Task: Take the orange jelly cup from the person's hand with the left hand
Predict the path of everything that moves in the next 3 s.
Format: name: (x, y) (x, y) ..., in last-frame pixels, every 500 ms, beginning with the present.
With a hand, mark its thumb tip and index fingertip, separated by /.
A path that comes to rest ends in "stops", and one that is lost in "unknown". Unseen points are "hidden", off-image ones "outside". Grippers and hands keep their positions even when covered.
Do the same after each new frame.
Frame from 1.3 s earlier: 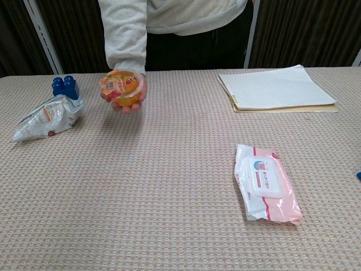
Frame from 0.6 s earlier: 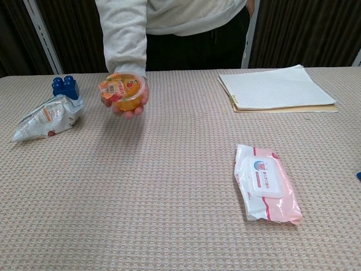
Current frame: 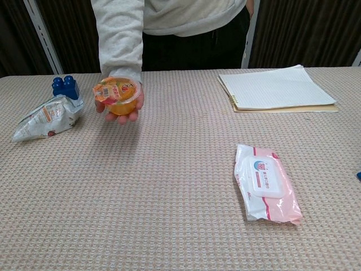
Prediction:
orange jelly cup: (119, 95) (116, 96) (115, 95) (126, 78) (135, 59) (73, 103) (49, 157)
left robot hand: outside (43, 107)/(85, 53) (86, 113)/(123, 65) (110, 94)/(137, 53) (128, 75)/(148, 38) (63, 121)/(95, 81) (37, 175)/(70, 137)
person's hand: (99, 111)/(109, 119) (91, 114)/(107, 121) (89, 114)/(106, 122) (96, 113)/(119, 122) (106, 112)/(135, 121) (107, 91)/(134, 106) (108, 83)/(133, 101)

